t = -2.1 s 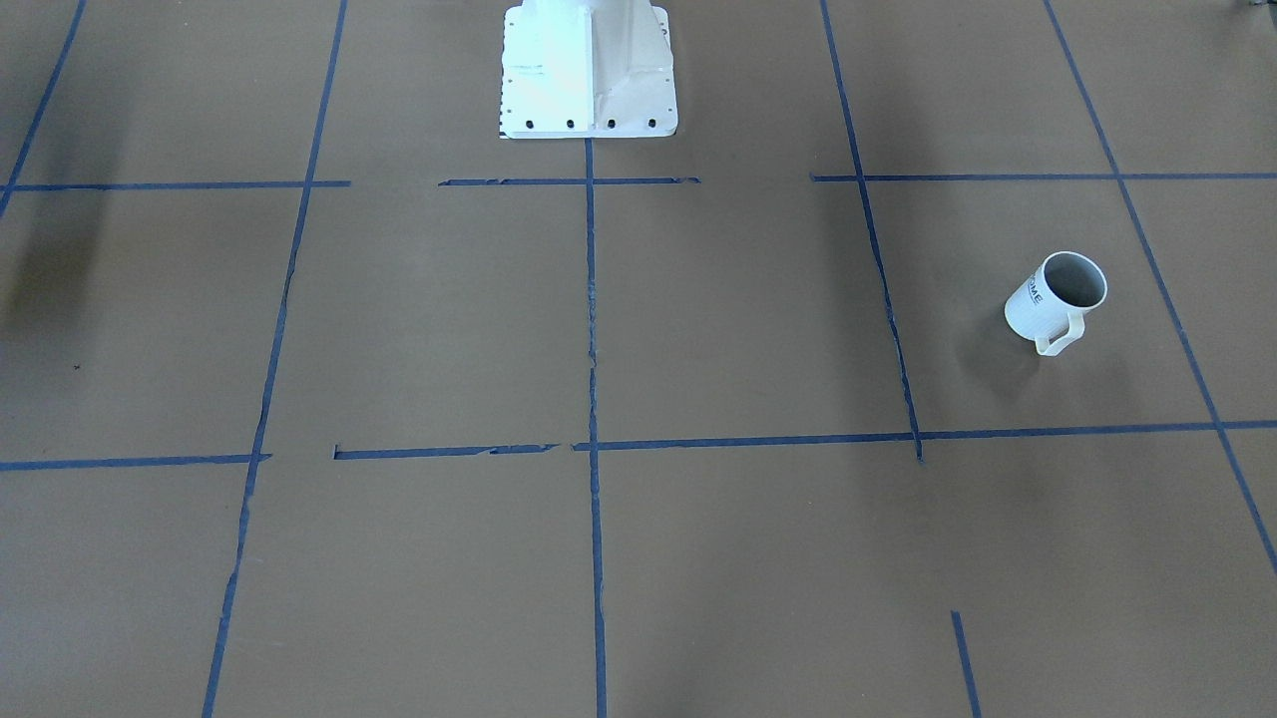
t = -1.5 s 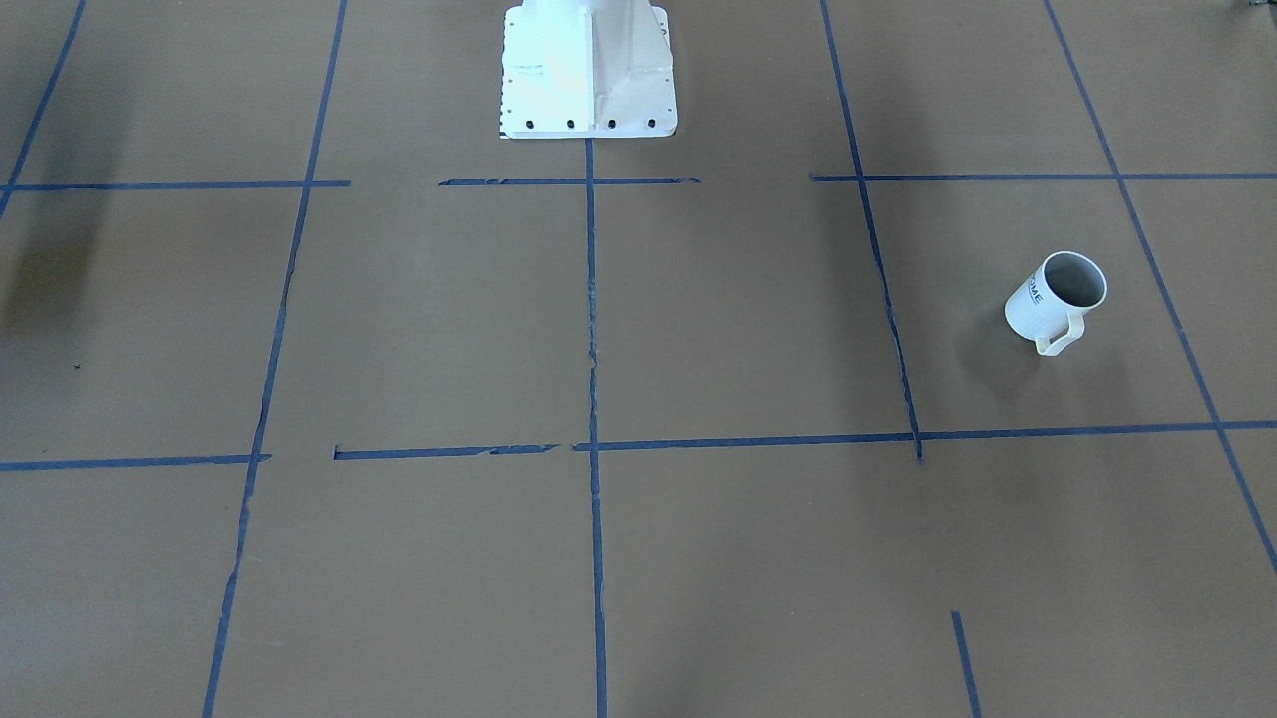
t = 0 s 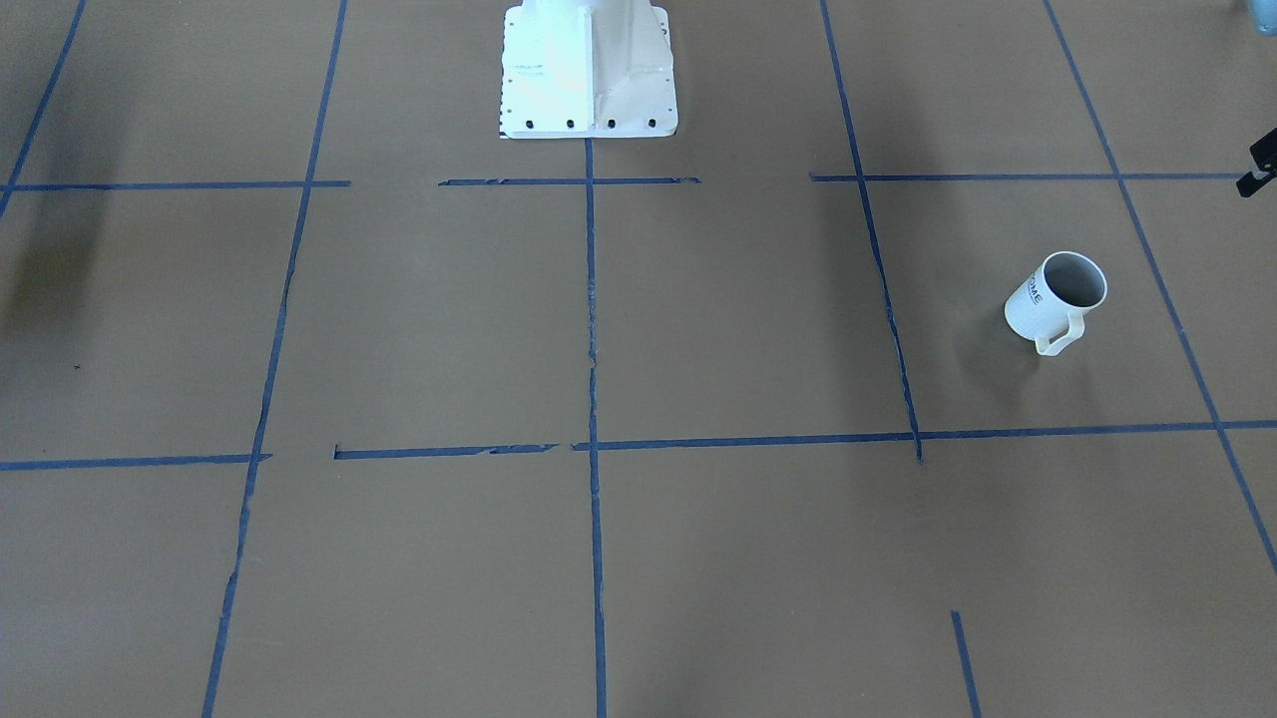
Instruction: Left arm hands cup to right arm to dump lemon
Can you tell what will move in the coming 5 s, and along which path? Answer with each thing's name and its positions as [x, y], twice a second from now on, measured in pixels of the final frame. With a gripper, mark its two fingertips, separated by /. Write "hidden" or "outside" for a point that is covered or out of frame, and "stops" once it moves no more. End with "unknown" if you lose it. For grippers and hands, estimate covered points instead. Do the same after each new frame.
white mug: [1054, 301] [1054, 301] [1054, 301] [1046, 302] [1029, 302] [980, 300] [812, 288] [714, 304] [635, 328] [587, 330] [567, 312]
yellow-green lemon: hidden hidden hidden hidden hidden hidden hidden hidden [599, 339] [588, 330] [569, 314]
robot's left gripper: outside/[1242, 193] [1201, 242]/[1133, 239] [1169, 273]/[1101, 273] [1139, 294]/[1075, 293] [1095, 300]/[1058, 299] [1031, 301]/[1027, 301] [849, 282]/[845, 282] [711, 282]/[707, 283] [645, 307]/[641, 308] [611, 302]/[607, 304] [583, 278]/[580, 279]
robot's right gripper: outside outside outside outside outside outside [76, 286]/outside [266, 307]/[178, 345] [453, 265]/[375, 302] [550, 258]/[476, 290] [570, 252]/[495, 284]

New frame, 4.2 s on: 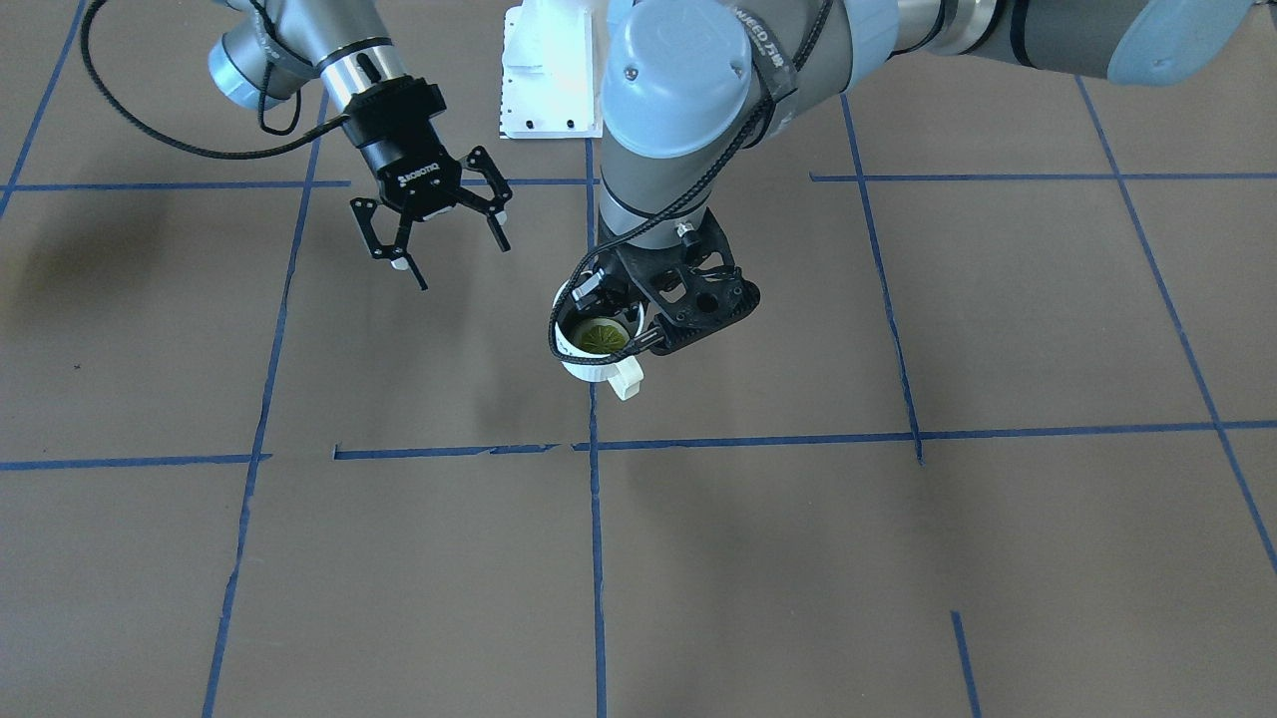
white mug: [599, 339] [578, 322] [557, 304] [537, 287] [530, 277] [524, 267] [503, 257] [455, 245] [327, 237] [77, 237] hidden
yellow-green lemon: [599, 339] [579, 323] [560, 307] [541, 291] [535, 281] [530, 273] [509, 264] [459, 255] [429, 249] hidden hidden
robot's left gripper: [630, 312]/[626, 314] [596, 289]/[592, 291] [577, 271]/[573, 272] [570, 263]/[566, 264] [561, 248]/[557, 249] [557, 241]/[553, 242] [577, 215]/[530, 227] [617, 196]/[530, 215] [644, 215]/[560, 237] [659, 225]/[577, 249] [667, 230]/[586, 254]
robot's right gripper: [511, 255]/[435, 291] [563, 255]/[488, 286] [571, 253]/[496, 285] [570, 256]/[495, 287] [571, 257]/[496, 288] [564, 267]/[494, 294] [564, 267]/[497, 293] [484, 258]/[412, 280] [248, 214]/[162, 231] [52, 239]/outside outside

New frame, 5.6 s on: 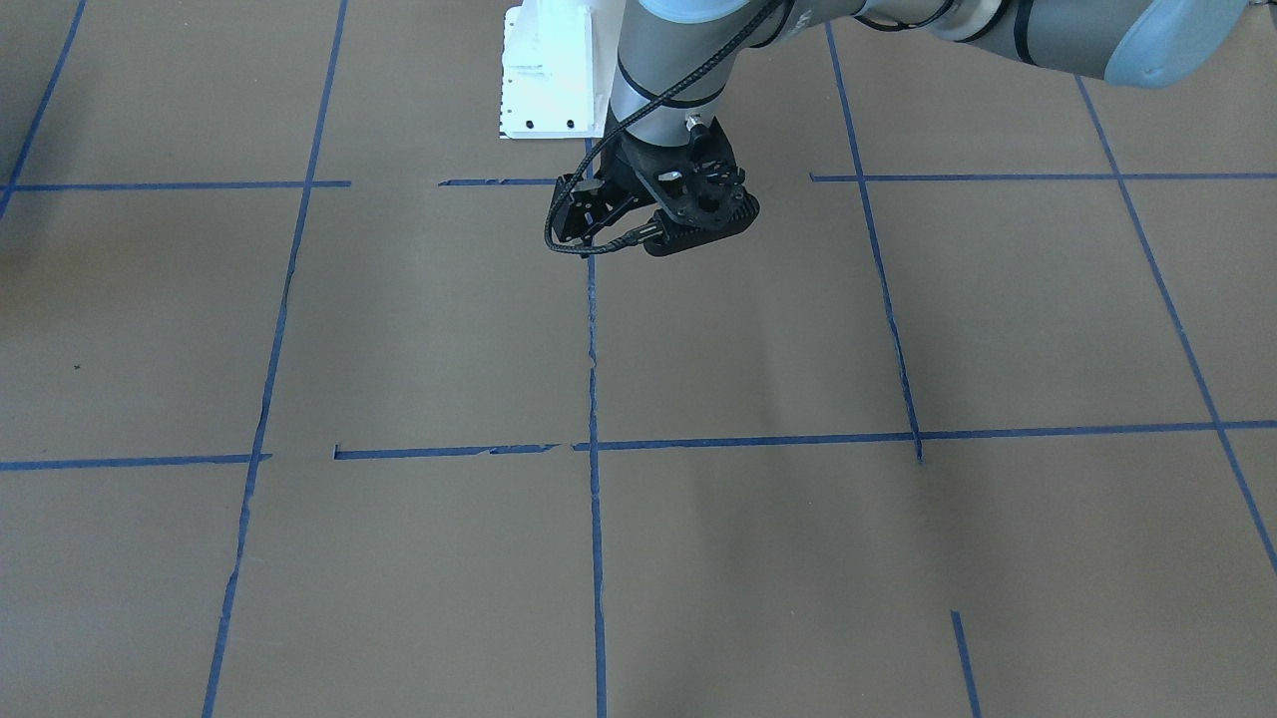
robot's left gripper: [664, 227]/[582, 250] [662, 222]/[579, 244] [658, 215]/[574, 236] [655, 205]/[570, 225] [655, 205]/[571, 225] [660, 210]/[576, 231] [659, 209]/[574, 229] [662, 213]/[578, 234] stops

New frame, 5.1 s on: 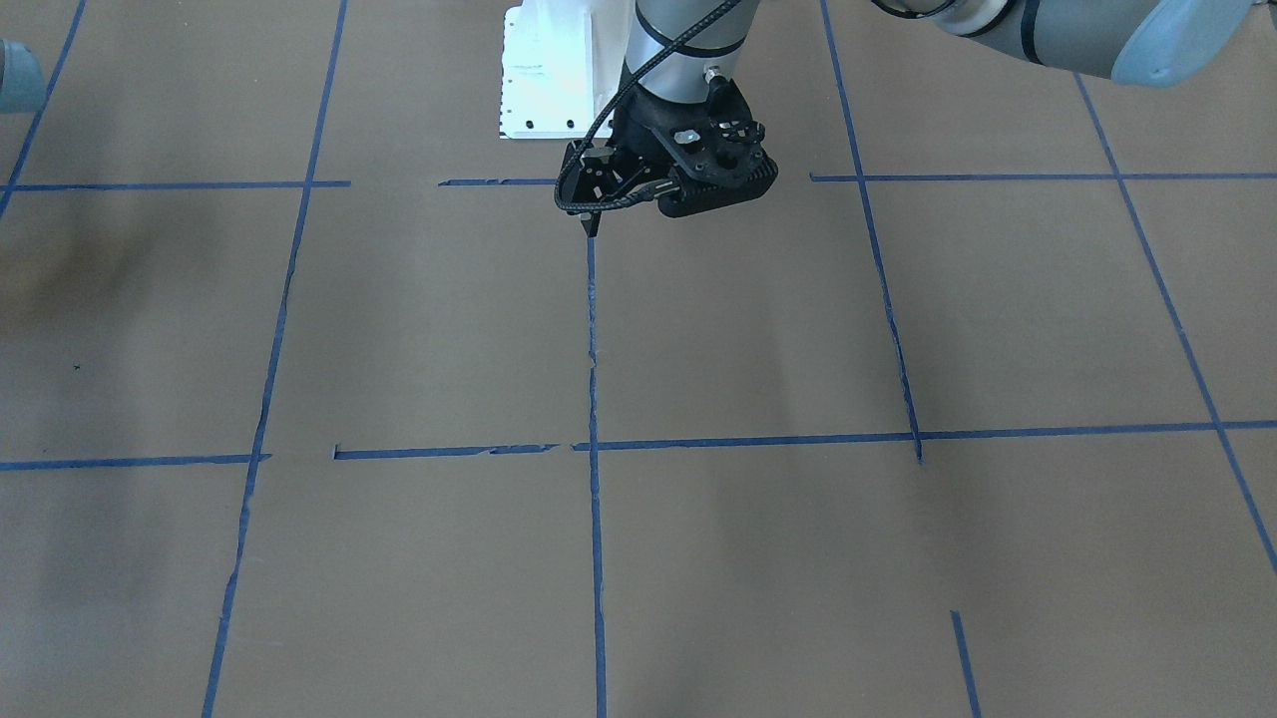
white mug: hidden [100, 343] [203, 329] [377, 304] [544, 281] [565, 277] [568, 274] [574, 270] [579, 267] [579, 267] [579, 252]
robot's left gripper: [673, 210]/[589, 230] [680, 193]/[596, 209] [680, 191]/[595, 206] [673, 208]/[587, 226] [642, 232]/[558, 258] [630, 230]/[552, 251] [630, 232]/[559, 252] [624, 237]/[572, 252] [626, 242]/[586, 254] [625, 244]/[593, 253] [616, 238]/[611, 240]
robot's right gripper: outside [100, 338]/[65, 371] [395, 339]/[326, 368] [553, 309]/[484, 326] [593, 294]/[524, 306] [604, 290]/[534, 300] [605, 287]/[536, 298] [618, 280]/[547, 291] stops

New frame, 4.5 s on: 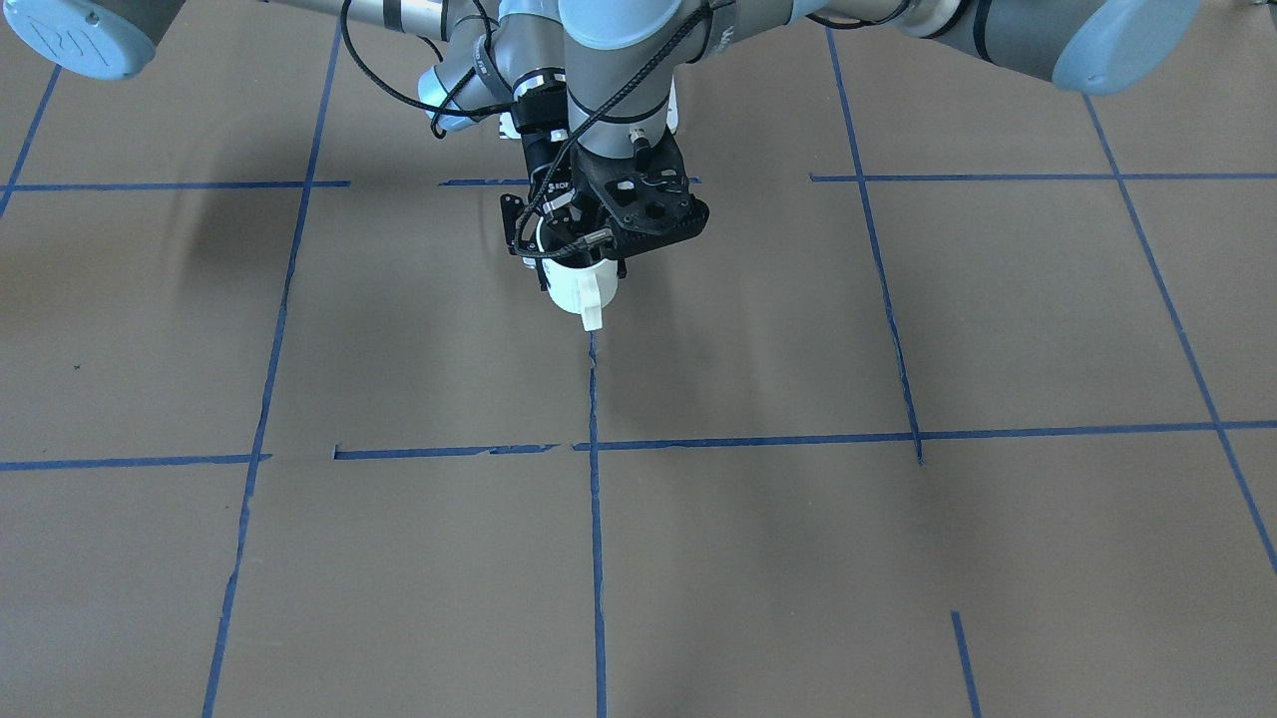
white mug: [579, 267] [579, 252] [579, 237] [673, 210] [806, 193] [955, 214] [1038, 244] [1085, 280] [1086, 305] [1074, 303] [1060, 296]
robot's left gripper: [625, 244]/[593, 253] [616, 238]/[612, 239] [614, 205]/[610, 206] [690, 183]/[685, 183] [865, 173]/[860, 173] [1019, 193]/[1015, 193] [1105, 247]/[1101, 246] [1127, 273]/[1123, 273] [1099, 299]/[1096, 299] [1080, 280]/[1076, 280] [1077, 278]/[1073, 278]
robot's right gripper: [618, 279]/[548, 291] [620, 276]/[544, 289] [605, 279]/[531, 290] [602, 278]/[530, 294] [523, 303]/[447, 324] [379, 330]/[298, 354] [128, 339]/[38, 367] outside outside stops

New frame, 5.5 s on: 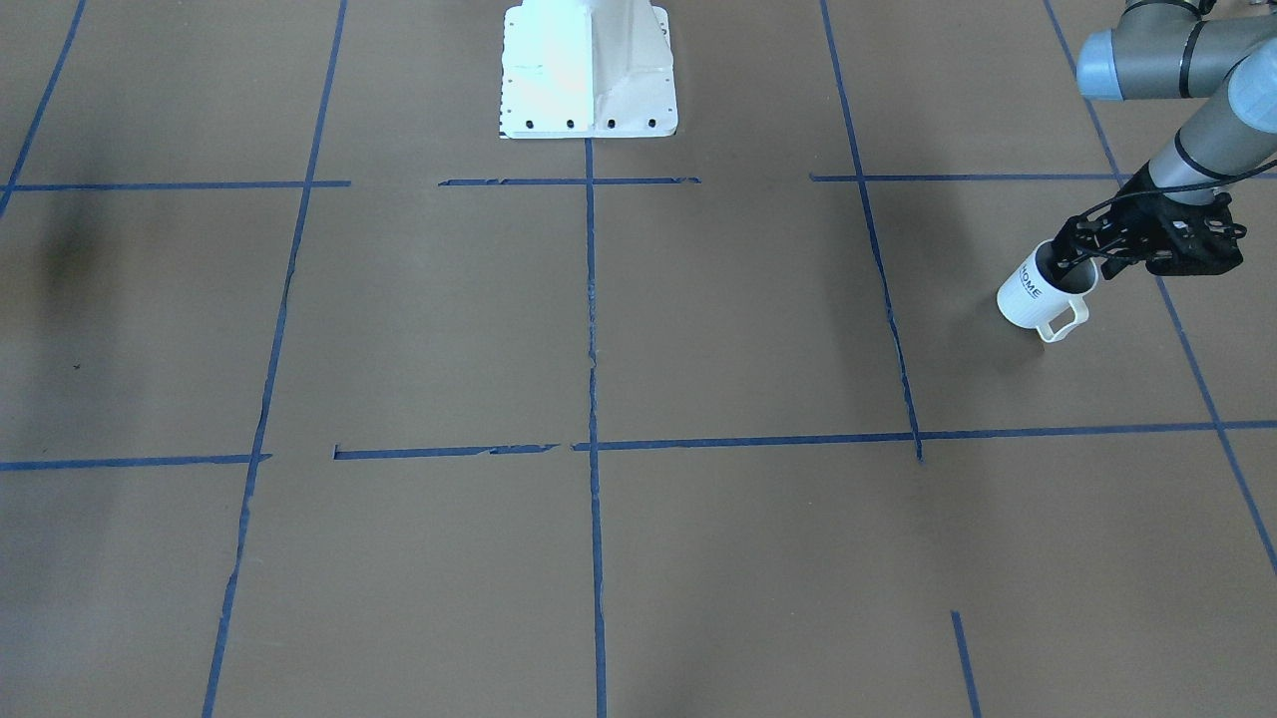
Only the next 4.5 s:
robot's left gripper: [1095, 277]/[1055, 277] [1153, 249]/[1085, 244] outside/[1214, 202] outside/[1232, 169] outside/[1255, 156] outside/[1272, 156] stops

